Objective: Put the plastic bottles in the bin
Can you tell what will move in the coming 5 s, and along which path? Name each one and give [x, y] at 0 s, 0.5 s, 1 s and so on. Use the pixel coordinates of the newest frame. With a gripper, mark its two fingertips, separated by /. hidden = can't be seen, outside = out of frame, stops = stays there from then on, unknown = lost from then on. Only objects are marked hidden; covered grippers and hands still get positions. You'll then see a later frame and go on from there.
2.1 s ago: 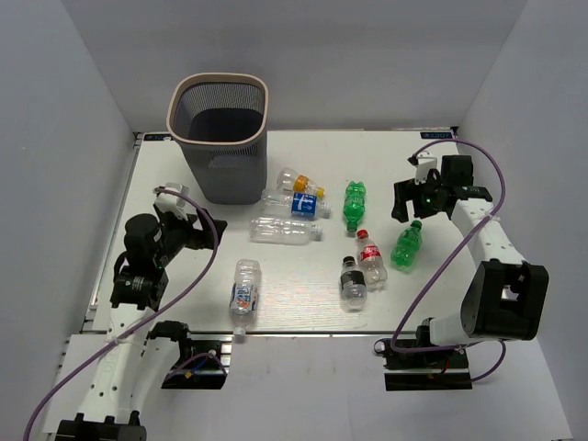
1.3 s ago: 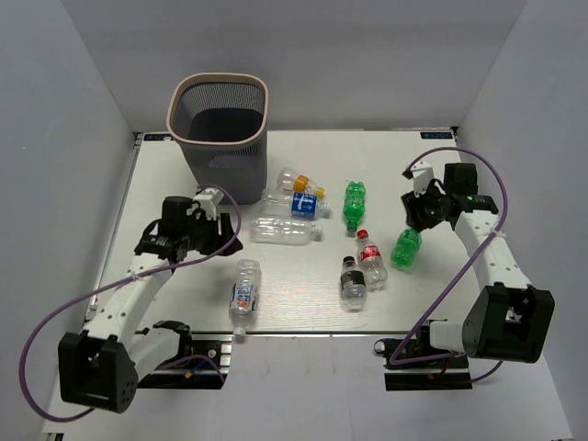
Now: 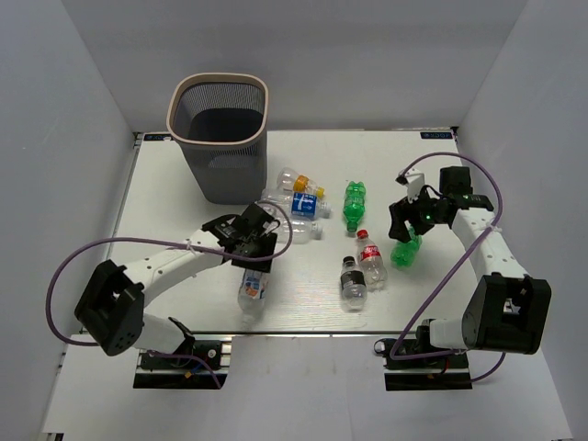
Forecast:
clear bottle with blue and orange label: [255, 283] [301, 181] [230, 93] hidden hidden [230, 163] stops
green bottle: [407, 245] [407, 245] [407, 245] [407, 245] [406, 245] [401, 244] [403, 245] [403, 247] [401, 250] [371, 192] [326, 123]
robot's left gripper: [251, 266]/[269, 270] [296, 159]/[315, 166] [208, 64]/[230, 60] [182, 90]/[215, 83] [241, 146]/[267, 155] [253, 238]/[275, 243] [259, 247]/[280, 252] [267, 256]/[289, 261] [278, 258]/[301, 263] [278, 258]/[302, 263] [270, 267]/[294, 271]
robot's right gripper: [390, 235]/[409, 221] [393, 231]/[393, 231] [393, 232]/[394, 231] [392, 246]/[400, 225] [422, 241]/[418, 218] [418, 274]/[412, 246] [414, 246]/[410, 217] [410, 253]/[404, 226] [405, 263]/[398, 239] [404, 216]/[400, 196] [309, 138]/[314, 118]

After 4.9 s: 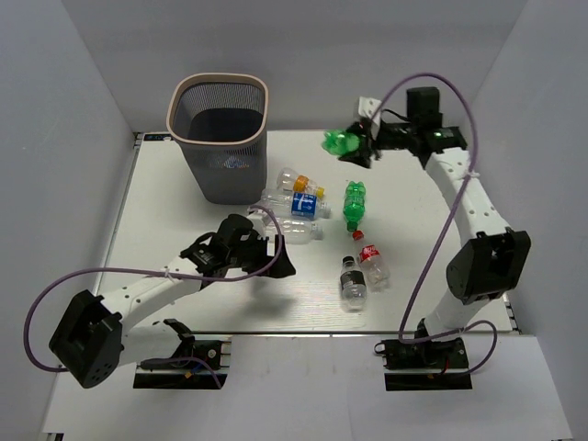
green bottle: [346, 142] [283, 101] [251, 112] [243, 146] [245, 154] [246, 158] [246, 158] [246, 158] hidden [246, 158] [246, 158]
clear unlabelled bottle: [285, 231] [285, 231] [285, 231] [285, 231] [285, 231] [285, 229] [289, 227] [297, 230] [318, 162] [264, 62] [228, 154]
robot's left gripper: [271, 267]/[295, 271] [268, 270]/[291, 273] [269, 273]/[292, 276] [276, 246]/[302, 241] [289, 211]/[306, 222] [276, 216]/[287, 234] [280, 210]/[290, 230] [288, 227]/[294, 239] [310, 175]/[319, 188] [254, 70]/[272, 73] [202, 73]/[237, 73]
robot's right gripper: [338, 156]/[341, 134] [264, 90]/[272, 74] [225, 95]/[233, 79] [239, 104]/[252, 87] [361, 94]/[385, 74] [375, 203]/[391, 188] [372, 214]/[387, 198] [372, 218]/[384, 204] [374, 222]/[387, 211] [370, 212]/[388, 203] [359, 195]/[374, 190]

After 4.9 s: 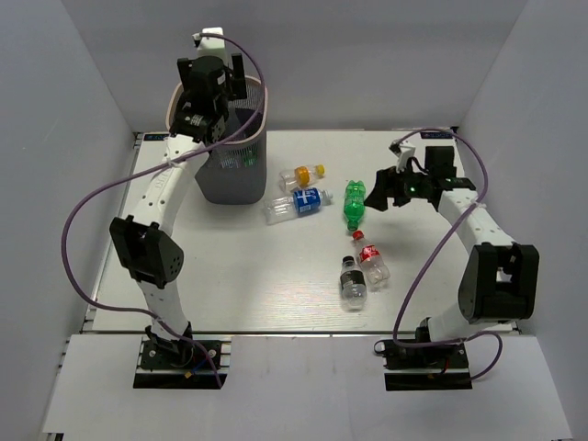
green bottle: [354, 205] [354, 205] [358, 200] [341, 132] [276, 100] [246, 130] [247, 156] [246, 157] [246, 157] hidden [246, 157]
clear bottle with black label: [353, 284] [353, 284] [353, 284] [353, 284] [353, 284] [353, 284] [353, 284] [353, 284] [335, 273] hidden hidden
robot's left gripper: [200, 80]/[234, 77] [265, 116]/[291, 133] [283, 194]/[303, 214] [283, 243]/[302, 262] [280, 269]/[299, 286] [294, 268]/[313, 284] [319, 263]/[344, 267] [339, 275]/[367, 278] [329, 281]/[351, 285] [288, 175]/[313, 177] [240, 94]/[265, 88]
robot's right gripper: [364, 202]/[382, 194] [347, 195]/[369, 194] [352, 200]/[364, 199] [325, 124]/[337, 118] [248, 74]/[258, 59] [230, 93]/[248, 71] [362, 81]/[367, 80] [385, 209]/[410, 205] [385, 218]/[403, 214] [366, 237]/[383, 230] [362, 252]/[380, 244]

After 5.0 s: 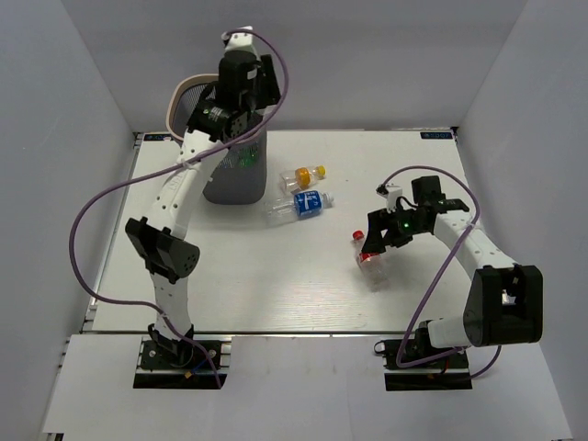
clear bottle with red label: [370, 261] [369, 262] [357, 208] [324, 124] [261, 92] [231, 125] [231, 156] stops
robot's left gripper: [249, 91]/[274, 86] [218, 102]/[250, 94] [268, 167]/[292, 179] [264, 257]/[284, 271] [264, 271]/[285, 285] [277, 240]/[299, 260] [285, 201]/[304, 223] [287, 201]/[299, 218] [282, 207]/[298, 230] [284, 198]/[305, 219] [303, 204]/[333, 198]
robot's right gripper: [362, 251]/[381, 244] [356, 259]/[375, 250] [362, 254]/[367, 251] [321, 120]/[331, 110] [245, 72]/[253, 60] [228, 97]/[244, 72] [370, 83]/[370, 83] [376, 196]/[380, 194] [365, 206]/[378, 198] [364, 209]/[378, 199] [367, 211]/[383, 203]

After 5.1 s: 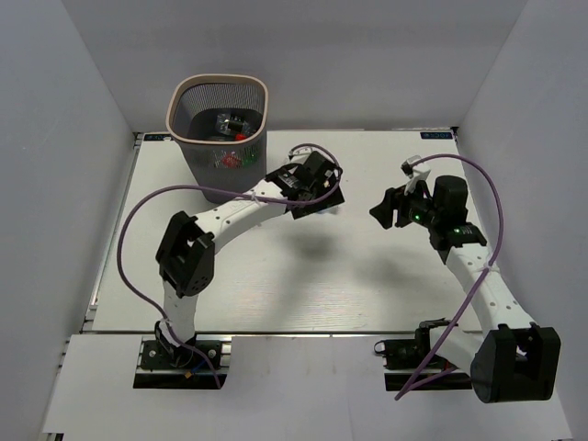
clear bottle with blue label: [304, 202] [306, 199] [305, 201] hidden [305, 209] [302, 222] [325, 148] [308, 95] hidden hidden [207, 133]
robot's left gripper: [308, 211]/[337, 201] [314, 202]/[338, 185] [315, 177]/[341, 185] [303, 189]/[312, 216] [301, 188]/[308, 214] [303, 205]/[309, 222] [328, 150]/[339, 170] [248, 68]/[272, 74] [225, 76]/[259, 83] [228, 157]/[258, 176] [232, 204]/[259, 217]
robot's right gripper: [370, 210]/[387, 202] [374, 216]/[391, 209] [379, 218]/[396, 212] [378, 223]/[395, 217] [380, 227]/[397, 221] [379, 228]/[392, 223] [373, 208]/[388, 202] [370, 203]/[384, 197] [348, 200]/[359, 182] [311, 192]/[319, 174] [306, 179]/[317, 161]

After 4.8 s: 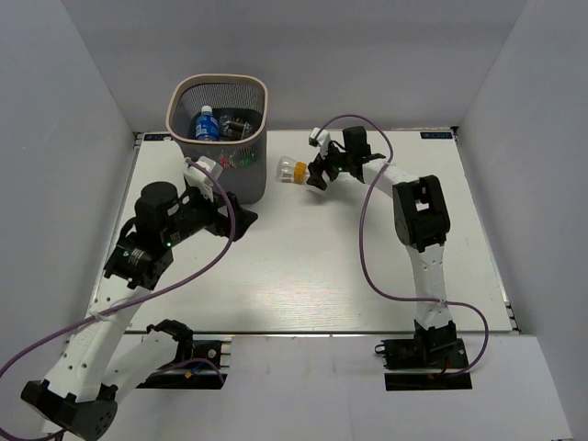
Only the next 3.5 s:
small bottle with orange label: [299, 173] [292, 173] [288, 180] [295, 152] [268, 110] [240, 111] [250, 139] [251, 139]
robot's left gripper: [230, 199]/[256, 213] [235, 207]/[260, 220] [231, 221]/[256, 232] [226, 233]/[251, 243] [231, 252]/[255, 259] [235, 252]/[258, 260] [245, 248]/[266, 255] [248, 239]/[269, 247]
robot's right gripper: [307, 182]/[318, 164] [297, 179]/[306, 160] [293, 190]/[294, 177] [313, 201]/[315, 187] [268, 115]/[274, 95] [219, 122]/[231, 93] [240, 82]/[261, 53] [336, 183]/[363, 167]

